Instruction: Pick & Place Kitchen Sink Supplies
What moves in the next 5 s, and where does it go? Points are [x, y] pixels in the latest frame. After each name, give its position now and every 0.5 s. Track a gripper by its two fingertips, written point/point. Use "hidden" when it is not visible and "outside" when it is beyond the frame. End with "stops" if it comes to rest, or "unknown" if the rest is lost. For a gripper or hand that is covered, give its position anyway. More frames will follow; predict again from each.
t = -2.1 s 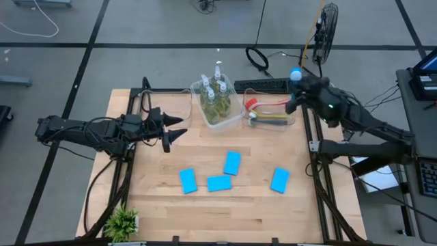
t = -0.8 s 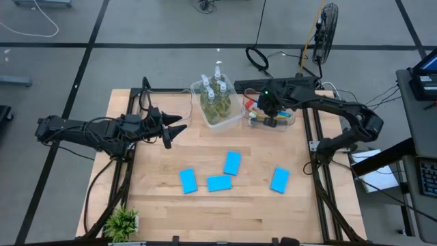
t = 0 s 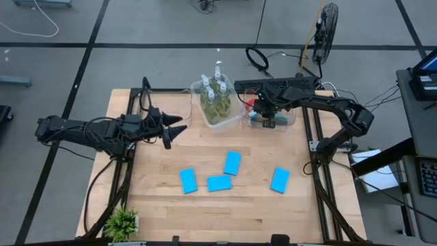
blue sponge: [279, 180] [279, 180] [279, 180] [279, 180] [279, 180] [279, 180] [280, 180] [276, 178] [259, 169] [242, 143] [230, 124]
robot's left gripper: [183, 118]/[187, 126] [184, 119]/[187, 127] [184, 119]/[187, 127] [186, 125]/[188, 134] [185, 129]/[187, 138] [185, 128]/[187, 138] [185, 128]/[187, 138] [185, 128]/[187, 138] [186, 128]/[187, 137] [193, 129]/[195, 138] [207, 124]/[210, 133]
robot's right gripper: [263, 113]/[263, 110] [263, 105]/[264, 99] [272, 125]/[275, 121] [288, 161]/[293, 158] [283, 177]/[293, 175] [283, 177]/[294, 177] [280, 181]/[290, 181] [282, 181]/[285, 181] [262, 170]/[262, 170] [244, 142]/[244, 142] [235, 120]/[235, 120]

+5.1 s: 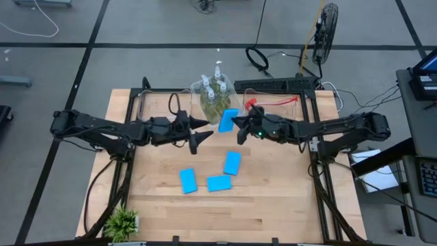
blue sponge: [228, 120] [223, 118] [221, 120] [198, 110] [176, 101] [165, 96] [170, 98] [175, 100] [176, 105] stops
robot's left gripper: [209, 123]/[213, 132] [216, 113]/[221, 122] [219, 118]/[221, 121] [214, 116]/[214, 116] [175, 96]/[175, 96] [166, 96]/[166, 96] [176, 97]/[176, 97] [180, 99]/[180, 99] [176, 107]/[176, 107] stops
robot's right gripper: [232, 118]/[232, 118] [227, 115]/[227, 115] [224, 118]/[224, 118] [230, 119]/[232, 116] [251, 109]/[255, 103] [258, 97]/[262, 91] [262, 92]/[266, 87] stops

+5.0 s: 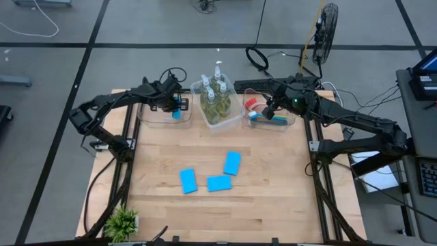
robot's left gripper: [176, 109]/[177, 109] [176, 110]/[179, 110] [171, 104]/[179, 104] [181, 102]/[187, 103] [181, 106]/[184, 107] [178, 107]/[179, 107] [184, 102]/[184, 102] [181, 109]/[181, 109] [179, 109]/[179, 109] [173, 129]/[174, 129] [174, 165]/[176, 164]

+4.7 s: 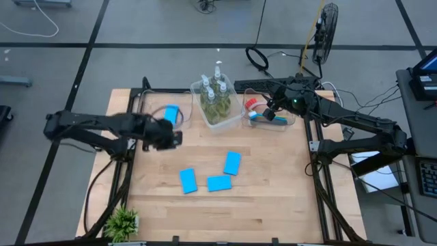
blue sponge: [188, 180] [188, 180] [188, 180] [188, 180] [188, 177] [184, 154] [174, 117] [162, 107] [159, 103] [160, 106] [156, 112]
robot's left gripper: [175, 147]/[176, 146] [176, 170]/[181, 169] [177, 180]/[188, 179] [178, 181]/[188, 180] [182, 180]/[183, 180] [184, 153]/[184, 153] [172, 110]/[172, 110] [156, 97]/[156, 97] [154, 99]/[154, 99] [155, 106]/[155, 106] [151, 110]/[153, 110]

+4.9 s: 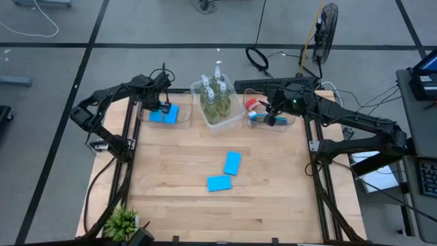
blue sponge: [232, 163] [232, 163] [232, 163] [232, 163] [232, 163] [232, 163] [232, 163] [231, 163] [231, 163] [241, 160] [247, 157]
robot's left gripper: [151, 111]/[152, 111] [150, 108]/[155, 110] [153, 104]/[161, 107] [158, 107]/[165, 111] [161, 108]/[168, 114] [166, 113]/[171, 121] [167, 117]/[172, 126] stops
robot's right gripper: [259, 101]/[262, 95] [259, 101]/[262, 95] [257, 107]/[260, 102] [251, 123]/[253, 120] [244, 142]/[248, 140] [241, 154]/[246, 153] [238, 158]/[243, 158] [233, 162]/[238, 162] [235, 164]/[240, 164] [248, 155]/[254, 155] [249, 157]/[255, 156]

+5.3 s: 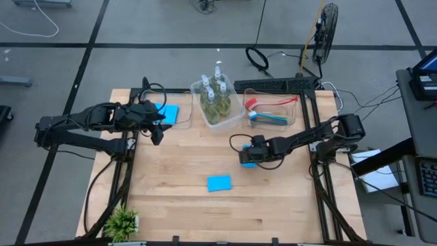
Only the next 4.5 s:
blue sponge: [249, 156] [248, 156] [246, 156] [245, 156] [244, 156] [244, 156] [244, 156] [234, 147] [227, 137] [227, 133]
robot's left gripper: [167, 117]/[172, 125] [167, 117]/[172, 125] [167, 117]/[172, 125] [169, 116]/[174, 124] [170, 116]/[175, 124] [178, 119]/[183, 127] [182, 123]/[187, 131] [191, 126]/[195, 134] [205, 134]/[209, 142] [217, 132]/[220, 142]
robot's right gripper: [251, 157]/[256, 157] [250, 155]/[256, 154] [252, 156]/[257, 155] [250, 156]/[255, 156] [249, 156]/[253, 156] [250, 156]/[252, 156] [249, 156]/[249, 156] [239, 146]/[239, 146] [232, 135]/[232, 135] [232, 131]/[232, 131]

